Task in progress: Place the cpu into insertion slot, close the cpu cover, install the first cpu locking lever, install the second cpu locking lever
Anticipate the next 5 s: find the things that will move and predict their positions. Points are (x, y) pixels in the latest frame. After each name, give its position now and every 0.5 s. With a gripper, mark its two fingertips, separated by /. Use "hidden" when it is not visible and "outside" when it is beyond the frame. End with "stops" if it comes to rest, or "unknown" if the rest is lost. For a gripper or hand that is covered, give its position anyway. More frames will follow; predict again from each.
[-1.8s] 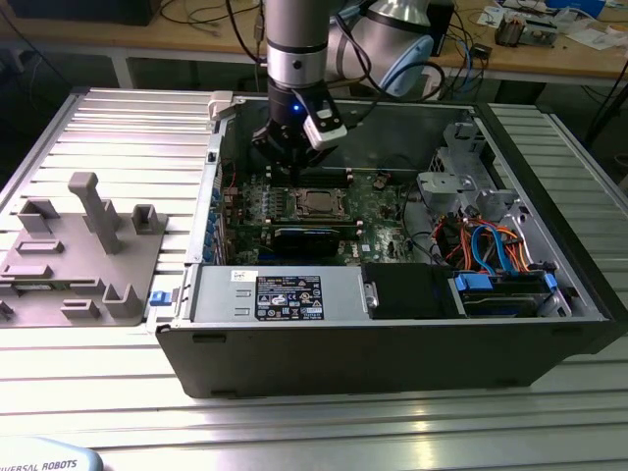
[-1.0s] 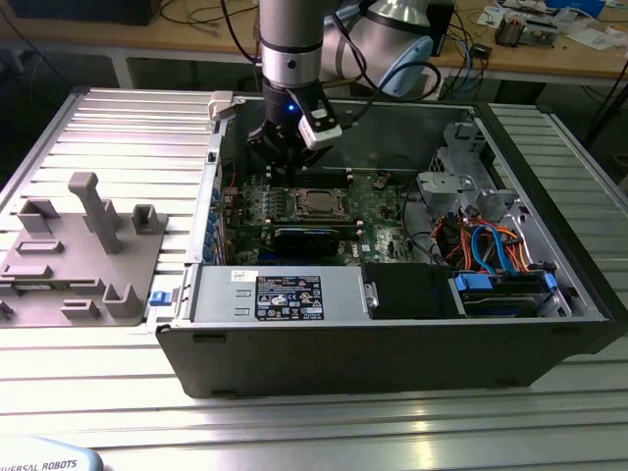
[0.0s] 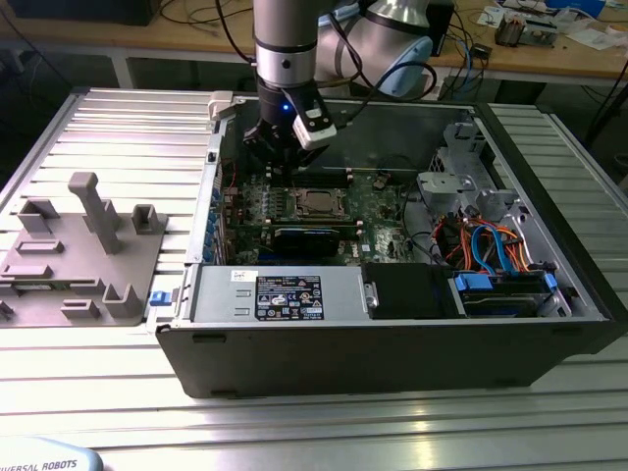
gripper: (288, 183)/(288, 183) (285, 183)/(285, 183) (283, 183)/(282, 183) (281, 183)/(281, 183) (279, 183)/(279, 183) (278, 183)/(277, 183) (276, 183)/(276, 183) (274, 183)/(274, 183) stops

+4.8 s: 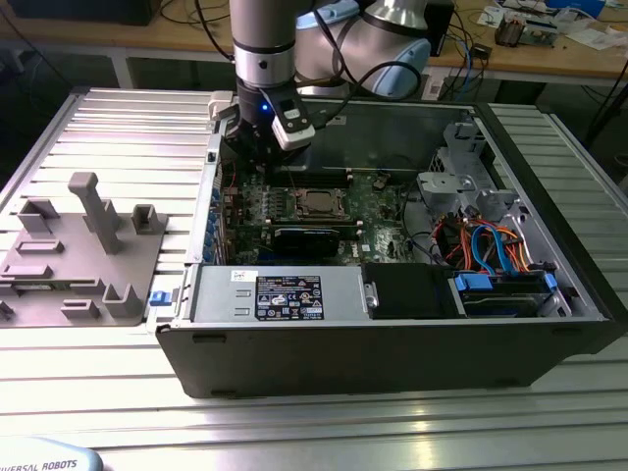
gripper: (272, 181)/(271, 181) (273, 179)/(273, 179) (273, 177)/(273, 177) (273, 174)/(273, 174) (273, 170)/(273, 170) (274, 165)/(273, 165) (277, 163)/(276, 163) (279, 162)/(279, 162) (284, 162)/(283, 162) stops

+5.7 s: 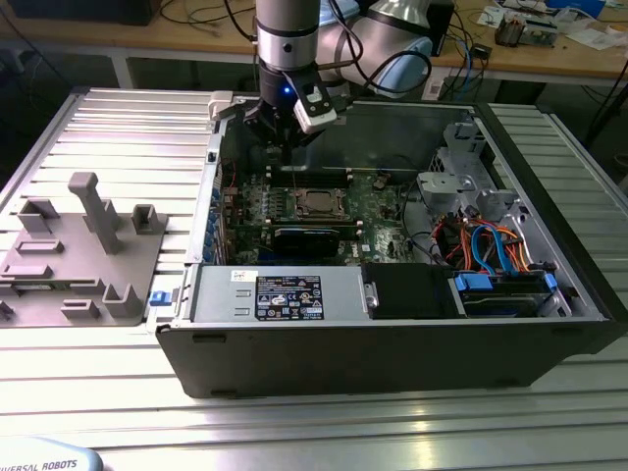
metal cpu locking lever: (293, 176) (299, 175) (311, 178) stops
gripper: (288, 162)/(288, 162) (294, 162)/(293, 162) (299, 162)/(299, 162) (303, 162)/(302, 162) (307, 162)/(307, 162) (311, 162)/(310, 162) (313, 162)/(313, 162) (315, 163)/(314, 162) stops

